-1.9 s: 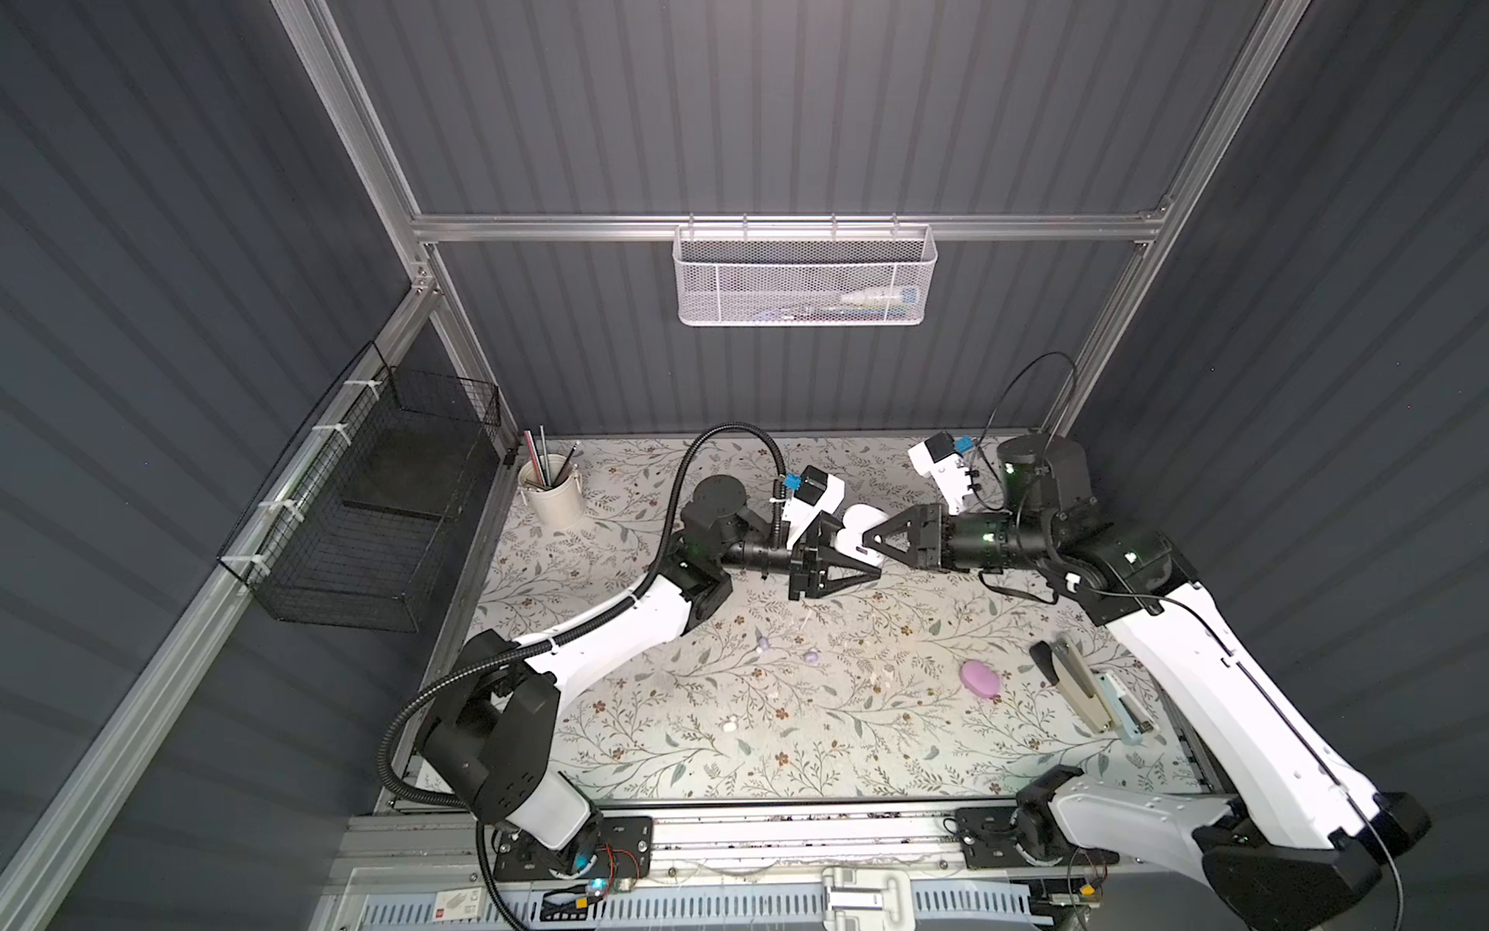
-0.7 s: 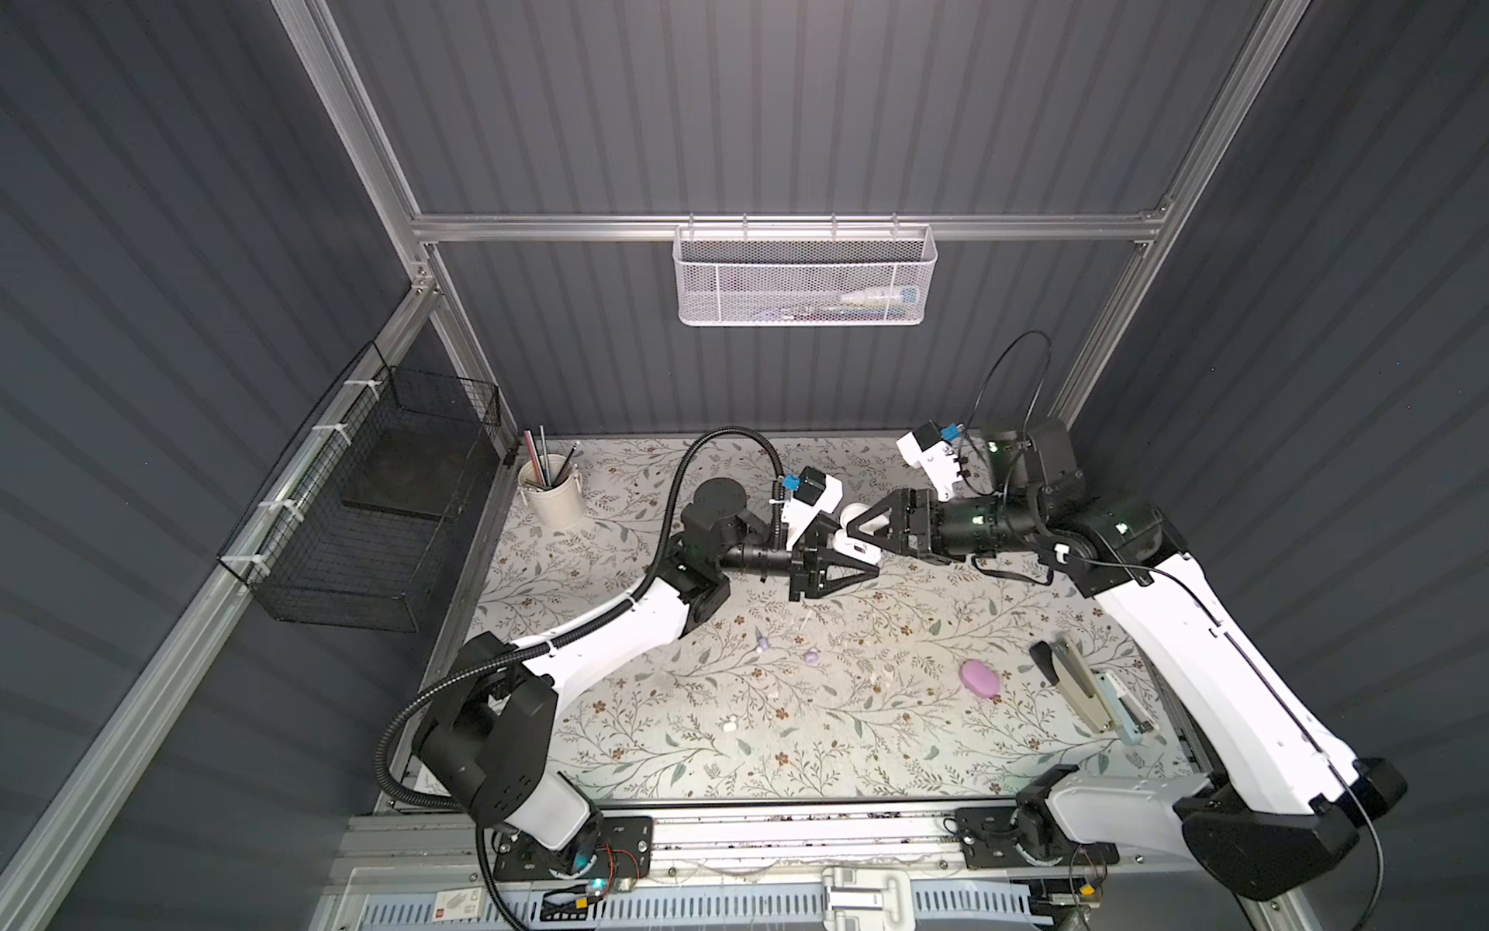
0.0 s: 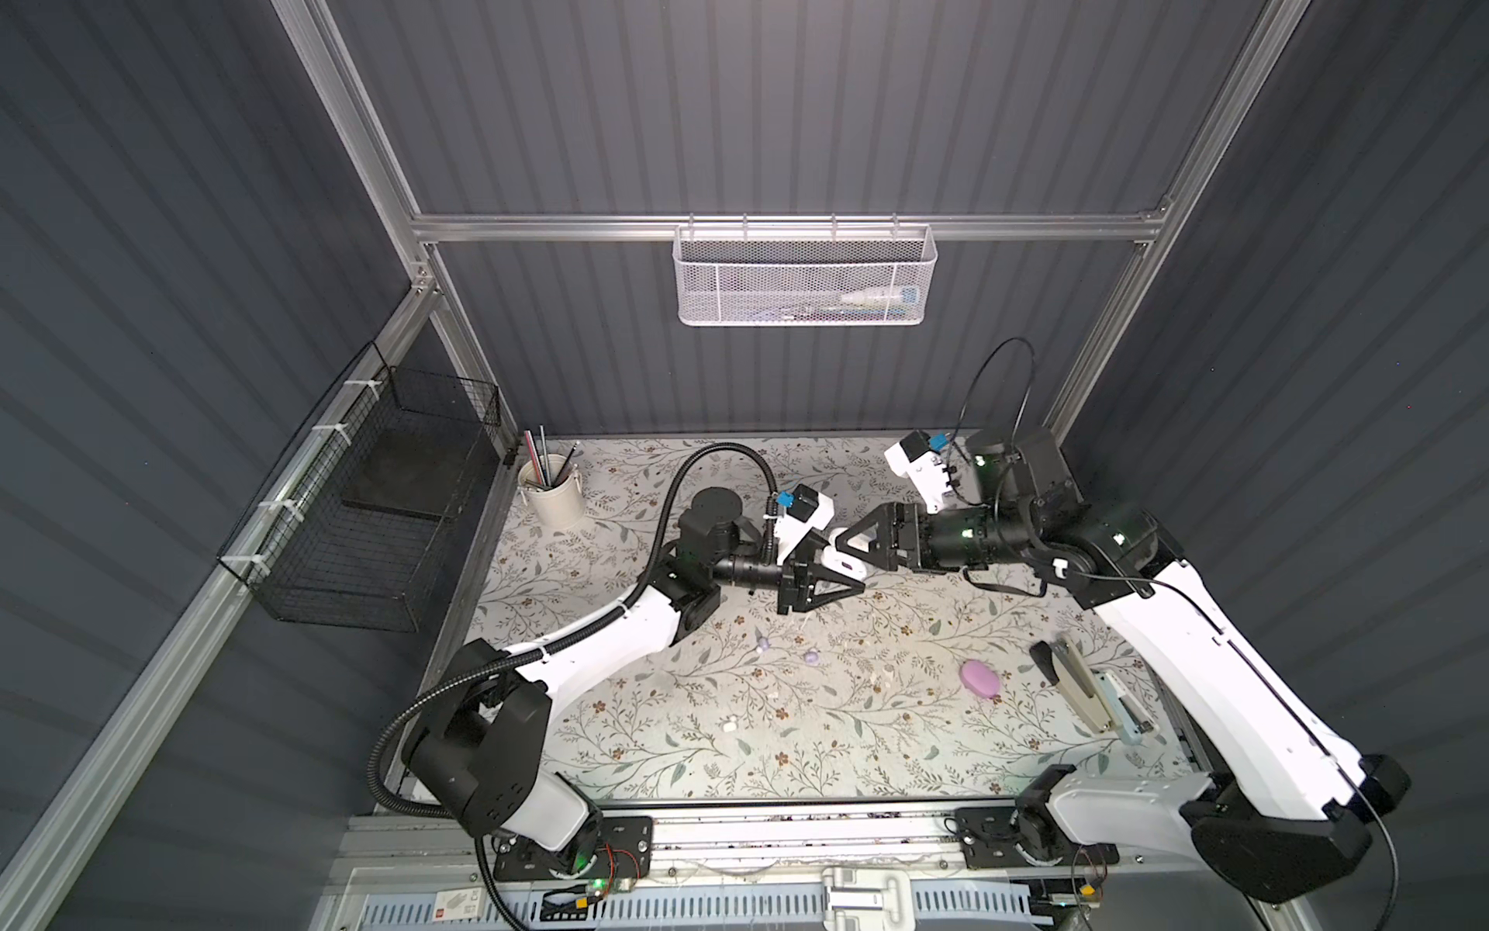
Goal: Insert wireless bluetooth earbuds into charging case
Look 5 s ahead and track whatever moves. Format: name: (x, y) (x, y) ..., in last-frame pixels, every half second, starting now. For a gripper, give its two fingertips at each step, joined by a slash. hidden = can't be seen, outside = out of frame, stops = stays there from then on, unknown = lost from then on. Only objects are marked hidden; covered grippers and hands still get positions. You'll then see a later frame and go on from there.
white earbud charging case: (845, 554) (756, 507) (726, 498) stops
left gripper: (866, 589)/(856, 566) (779, 538)/(765, 521) (751, 524)/(738, 510) stops
right gripper: (835, 547)/(838, 540) (779, 661)/(789, 649) (747, 742)/(724, 722) (744, 761)/(714, 740) (735, 745)/(703, 724) (742, 748)/(709, 729) (741, 743)/(710, 725) stops

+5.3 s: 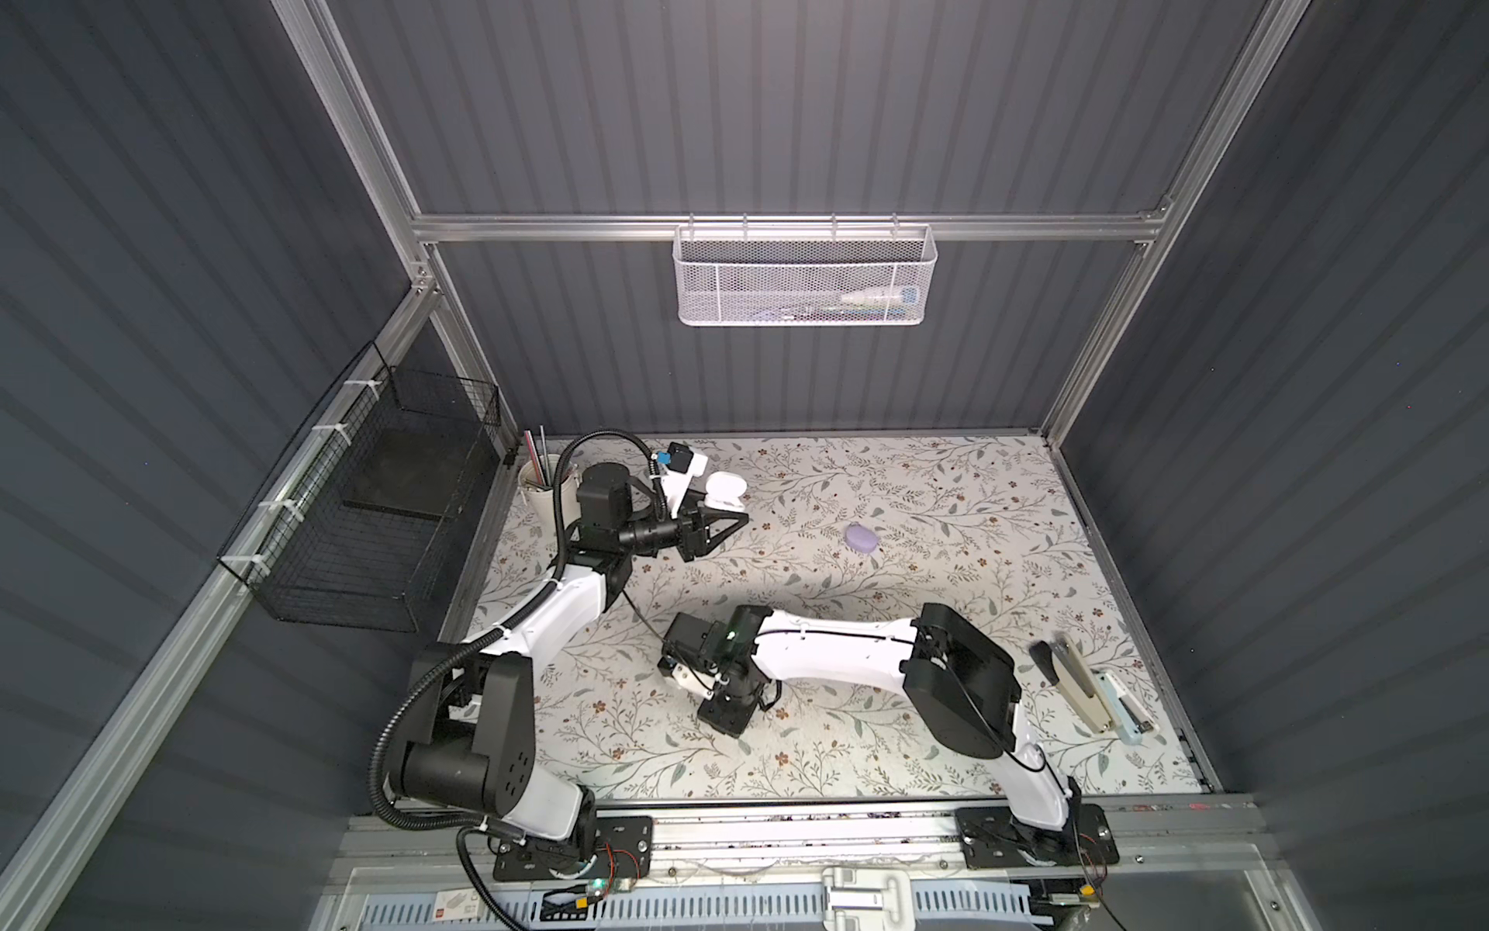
white earbud charging case: (726, 491) (726, 491) (747, 493) (797, 502) (809, 499) stops
left gripper: (749, 517)/(738, 503) (749, 517)/(738, 503) (770, 520)/(758, 506) (821, 532)/(809, 516) (837, 527)/(823, 511) stops
right gripper: (738, 735)/(719, 726) (756, 708)/(740, 694) (815, 606)/(805, 594) (815, 496)/(817, 489) (797, 490)/(799, 483) (794, 492)/(797, 485) (797, 494)/(799, 486) (797, 503)/(799, 493) (800, 503)/(802, 493) stops

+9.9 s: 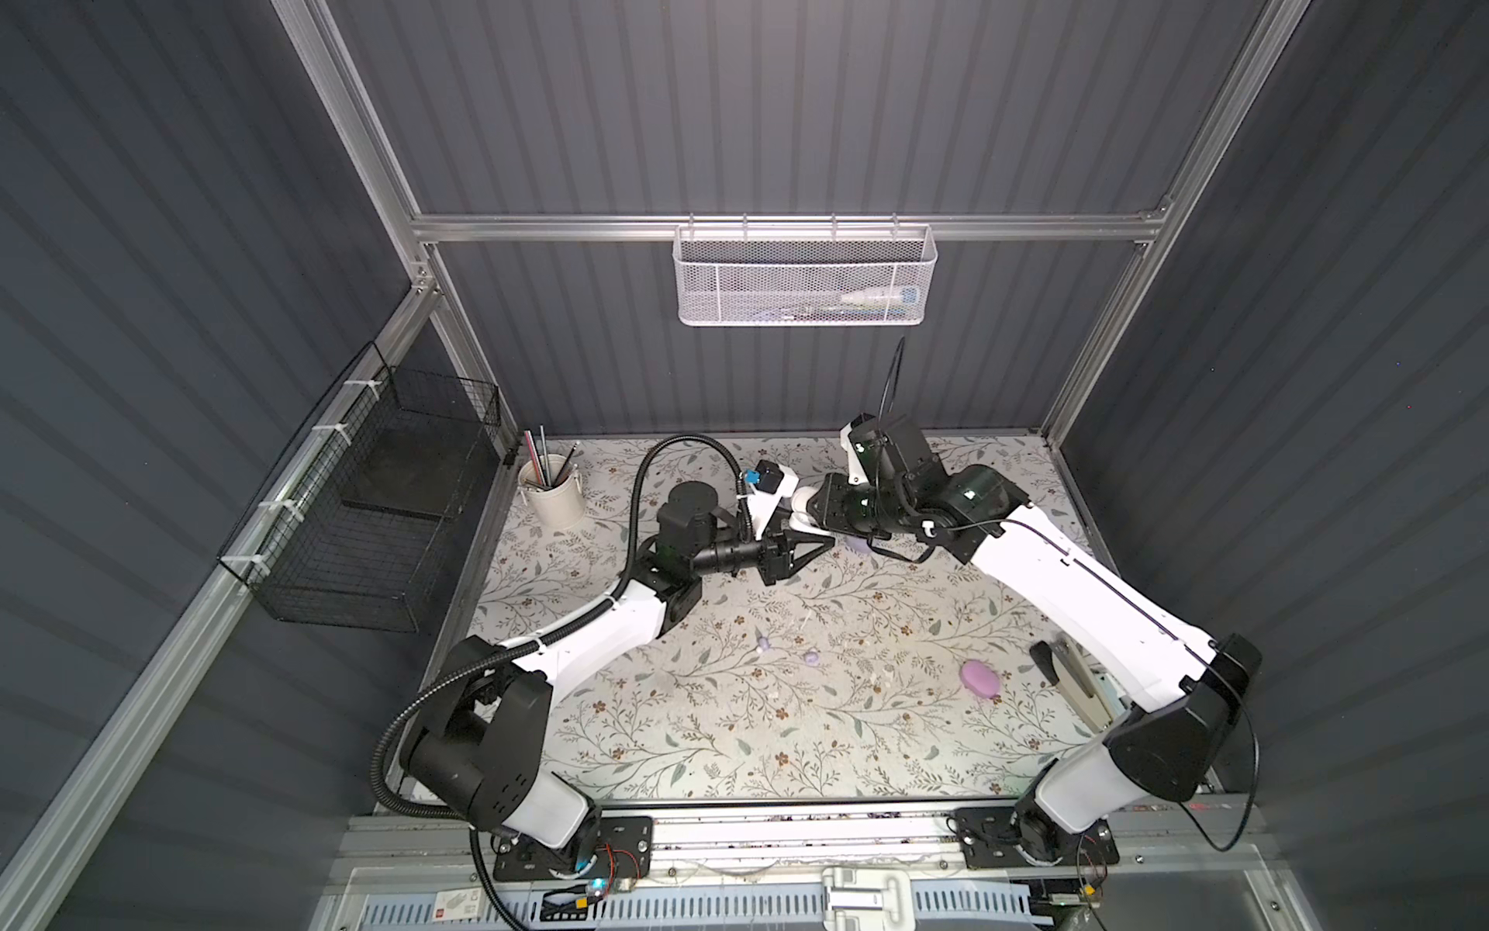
white earbud charging case: (807, 512) (805, 514) (791, 518) (759, 510) (741, 504) (729, 500) (718, 495) (717, 492) stops
white wireless earbud: hidden (845, 556) hidden hidden hidden (768, 552) stops
left gripper: (835, 542)/(821, 524) (828, 542)/(817, 526) (815, 546)/(803, 530) (784, 538)/(771, 521) (767, 530)/(753, 515) (754, 524)/(740, 510) (744, 518)/(730, 506) stops
right gripper: (807, 514)/(810, 503) (852, 559)/(854, 549) (852, 644)/(854, 629) (807, 592)/(813, 578) (783, 566)/(789, 552) (767, 554)/(772, 540) (755, 542)/(765, 532) (757, 548)/(770, 540) (749, 542)/(770, 540) (740, 531)/(766, 535) (752, 542)/(775, 547)

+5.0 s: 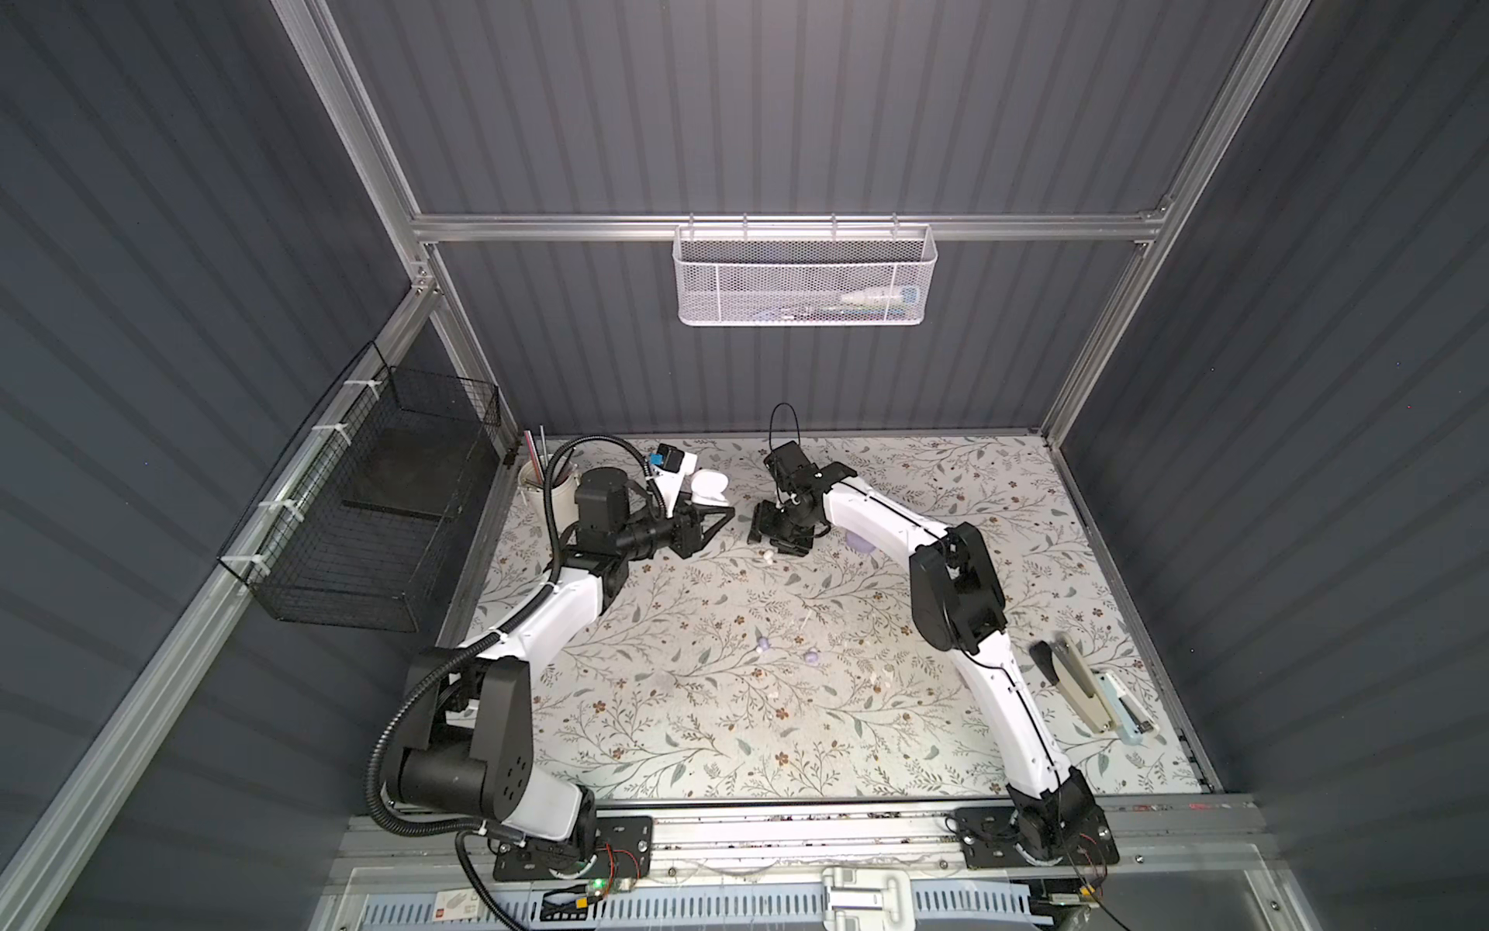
white earbud charging case: (710, 486) (710, 484) (712, 482) (710, 480) (708, 480) (715, 483) (750, 492) (811, 507) (866, 525) (879, 530) (880, 533)
white wireless earbud: (768, 556) (768, 556) (768, 556) (768, 556) (773, 560) (785, 560) (822, 536) (852, 500) hidden hidden hidden
left gripper: (735, 510)/(721, 498) (735, 507)/(721, 496) (738, 505)/(724, 493) (736, 503)/(722, 491) (733, 503)/(719, 492) (741, 507)/(727, 495) (775, 518)/(761, 503) (835, 538)/(823, 519) (894, 557)/(880, 538) (907, 560)/(893, 542) (908, 562)/(894, 543)
right gripper: (751, 542)/(775, 547) (756, 547)/(777, 552) (754, 549)/(779, 554) (758, 553)/(779, 556) (765, 555)/(780, 557) (780, 555)/(791, 557) (817, 531)/(825, 529) (851, 496)/(853, 487) (869, 509)/(871, 501) (874, 527)/(876, 518) (879, 528)/(882, 519)

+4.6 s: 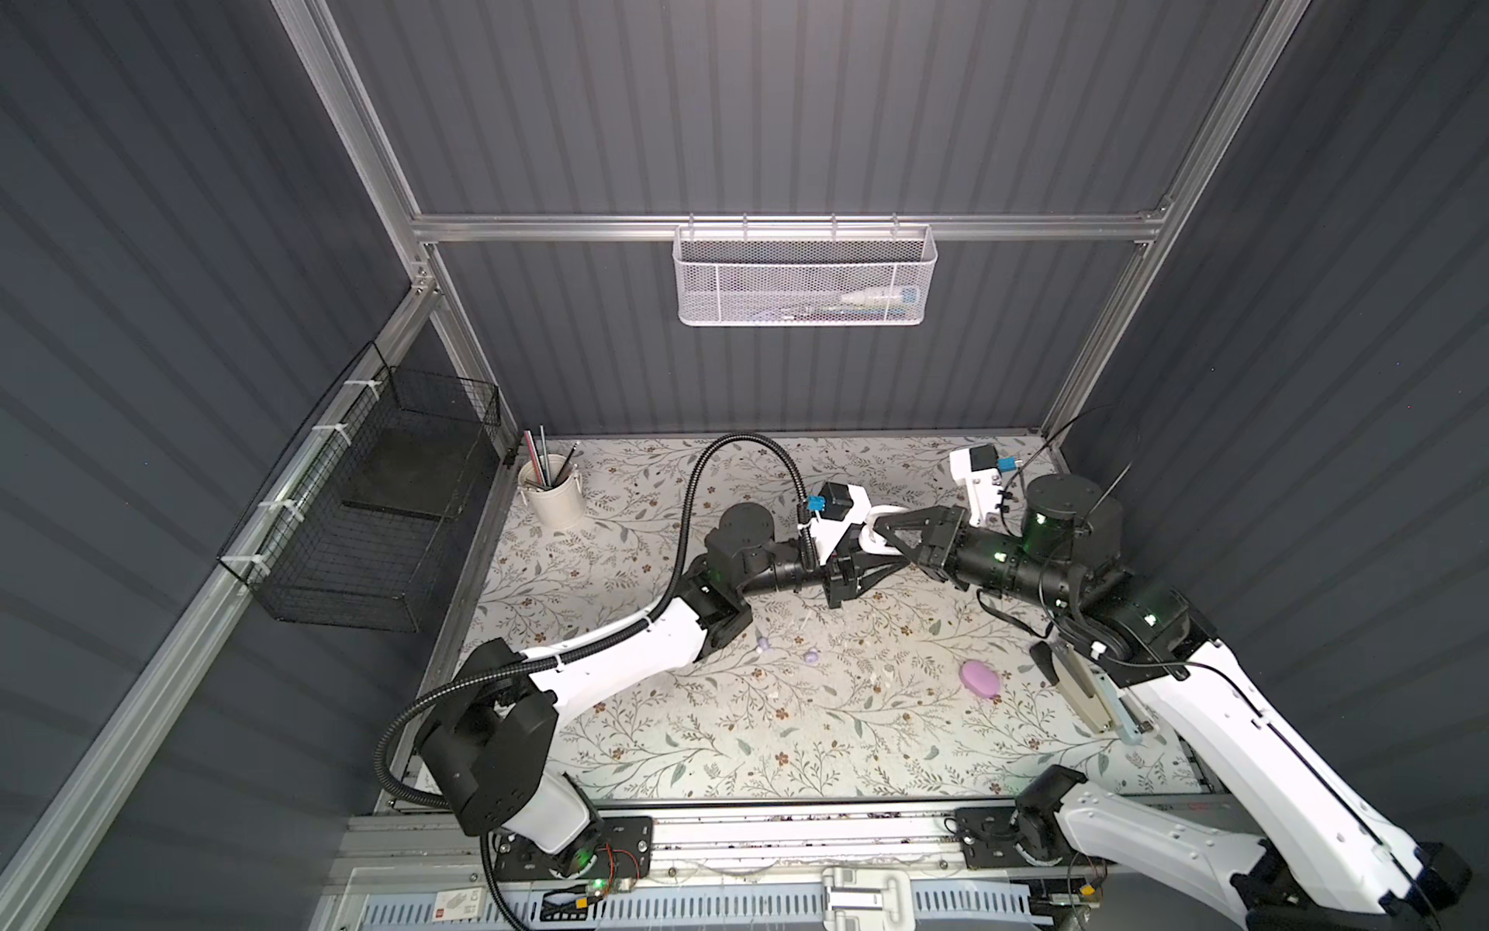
white earbud charging case: (882, 531) (879, 533) (876, 536) (873, 541) (869, 549) hidden hidden hidden hidden (926, 698) (926, 698)
left gripper: (910, 561)/(896, 542) (908, 562)/(893, 543) (906, 563)/(890, 544) (903, 565)/(887, 546) (900, 570)/(883, 550) (880, 575)/(858, 560) (850, 578)/(819, 574) (820, 581)/(780, 588) (812, 580)/(771, 589) (805, 576)/(763, 585) (801, 570)/(759, 580)
right gripper: (875, 531)/(877, 521) (880, 527)/(883, 519) (886, 524)/(890, 516) (884, 529)/(888, 521) (871, 547)/(875, 536) (875, 582)/(880, 569) (889, 628)/(897, 614) (904, 675)/(913, 659) (907, 703)/(920, 685) (885, 646)/(901, 620) (868, 602)/(893, 588)

